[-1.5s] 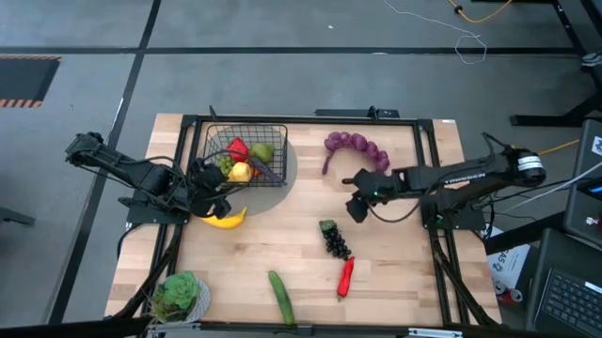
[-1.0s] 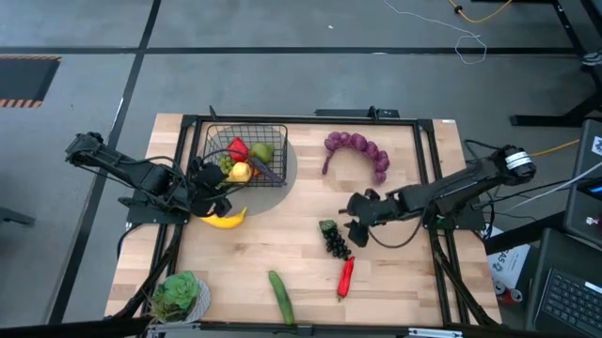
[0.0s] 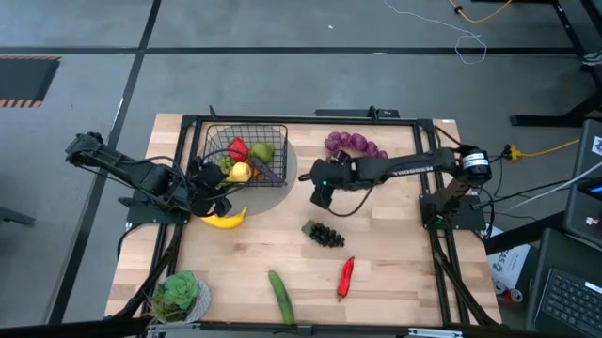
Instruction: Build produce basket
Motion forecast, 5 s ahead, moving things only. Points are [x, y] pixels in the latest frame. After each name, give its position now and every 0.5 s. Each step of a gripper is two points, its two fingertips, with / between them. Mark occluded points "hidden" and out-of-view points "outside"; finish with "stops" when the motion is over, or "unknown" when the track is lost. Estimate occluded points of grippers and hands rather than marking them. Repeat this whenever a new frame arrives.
black grape bunch: [324, 235] [324, 233] [325, 232] [325, 231] [324, 228] [318, 210] stops
red chili pepper: [345, 278] [345, 278] [345, 278] [345, 278] [345, 278] hidden [325, 234] stops
robot's right gripper: [316, 184]/[322, 173] [327, 205]/[331, 194] [336, 233]/[341, 221] [345, 270]/[351, 258] [345, 300]/[352, 290] [320, 241]/[328, 231] [295, 287]/[295, 272] [316, 261]/[320, 248] [334, 245]/[340, 234] [333, 242]/[337, 231] [335, 247]/[339, 235]

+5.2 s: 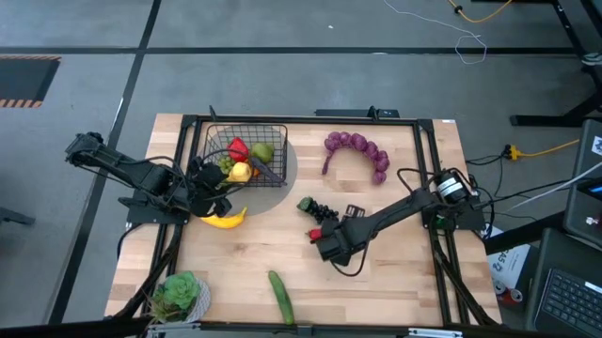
red chili pepper: [326, 233] [319, 235] [317, 236] [317, 236] [317, 236] [317, 236] [313, 234] [292, 216] [269, 165] [265, 153] [276, 164]
robot's right gripper: [342, 239]/[346, 228] [337, 246]/[340, 235] [335, 250]/[339, 239] [340, 262]/[344, 251] [321, 253]/[324, 241] [324, 243]/[327, 231] [320, 248]/[322, 240] [300, 217]/[301, 214] [268, 169]/[270, 166] [262, 153]/[268, 142] [291, 181]/[298, 170]

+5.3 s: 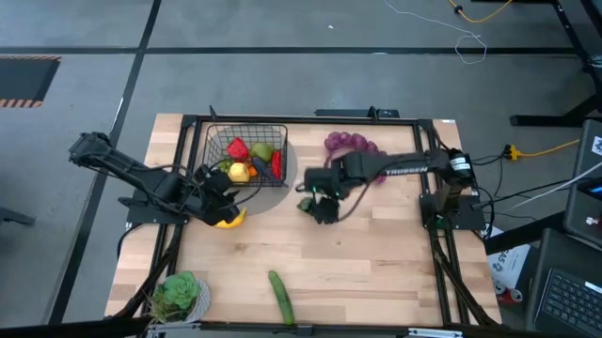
yellow banana: [223, 220] [223, 220] [223, 220] hidden hidden hidden hidden [280, 214] [265, 173] [239, 135] [233, 129]
robot's left gripper: [236, 184]/[241, 191] [239, 198]/[244, 205] [226, 209]/[229, 217] [228, 210]/[230, 222] [227, 218]/[228, 231] [225, 218]/[227, 231] [229, 225]/[230, 232] [273, 232]/[273, 239] [282, 176]/[283, 185] [247, 134]/[251, 143] [244, 132]/[249, 140]
robot's right gripper: [326, 204]/[332, 192] [354, 215]/[360, 202] [367, 230]/[373, 217] [351, 246]/[359, 235] [349, 252]/[357, 241] stops

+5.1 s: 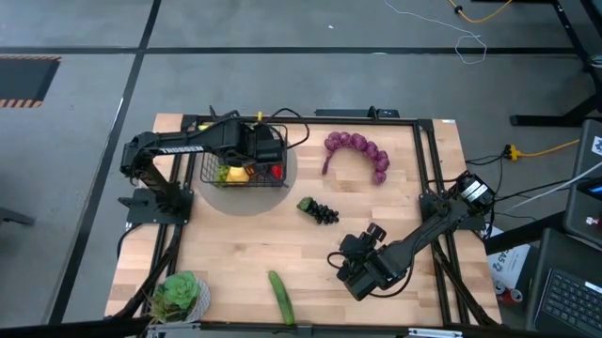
yellow banana: [232, 129] [240, 131] hidden [256, 142] [256, 142] hidden hidden [257, 164] stops
robot's left gripper: [245, 132]/[249, 140] [254, 132]/[259, 139] [257, 139]/[260, 148] [257, 143]/[260, 151] [266, 141]/[270, 150] [258, 142]/[263, 154] [258, 142]/[263, 153] [253, 142]/[260, 155] [266, 177]/[273, 190] [277, 249]/[278, 264] [271, 263]/[270, 277]

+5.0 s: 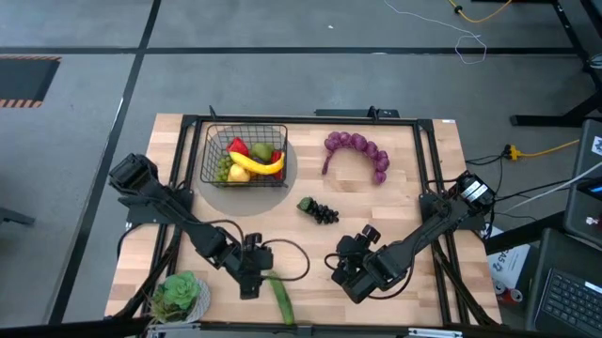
green cucumber: [282, 298] [282, 298] [284, 292] [293, 269] [303, 246] [299, 233] [272, 184] [256, 152] [253, 146] [250, 139] [249, 136]
robot's left gripper: [271, 263]/[270, 277] [289, 288]/[282, 302] [284, 279]/[278, 292] [289, 255]/[286, 268] [294, 233]/[296, 245] [295, 242]/[297, 246] [282, 200]/[284, 205] [236, 146]/[240, 150] [229, 140]/[240, 150] [236, 164]/[247, 174] [244, 186]/[253, 197]

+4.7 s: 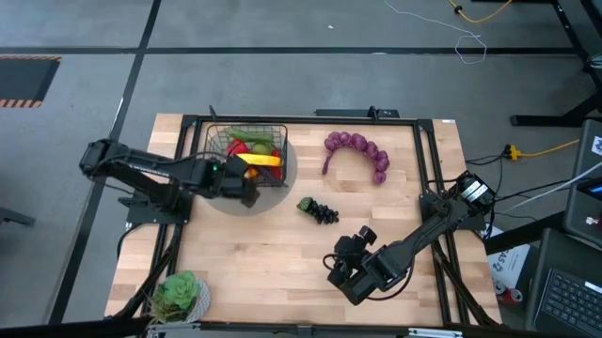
robot's left gripper: [240, 174]/[251, 183] [250, 196]/[259, 208] [256, 197]/[263, 211] [236, 177]/[243, 191] [231, 179]/[234, 194] [236, 190]/[235, 205] [239, 196]/[236, 211] stops
robot's right gripper: [332, 256]/[341, 244] [332, 246]/[341, 235] [326, 226]/[334, 214] [326, 218]/[332, 206] [321, 220]/[328, 208] [315, 221]/[320, 209] [310, 221]/[315, 209] stops

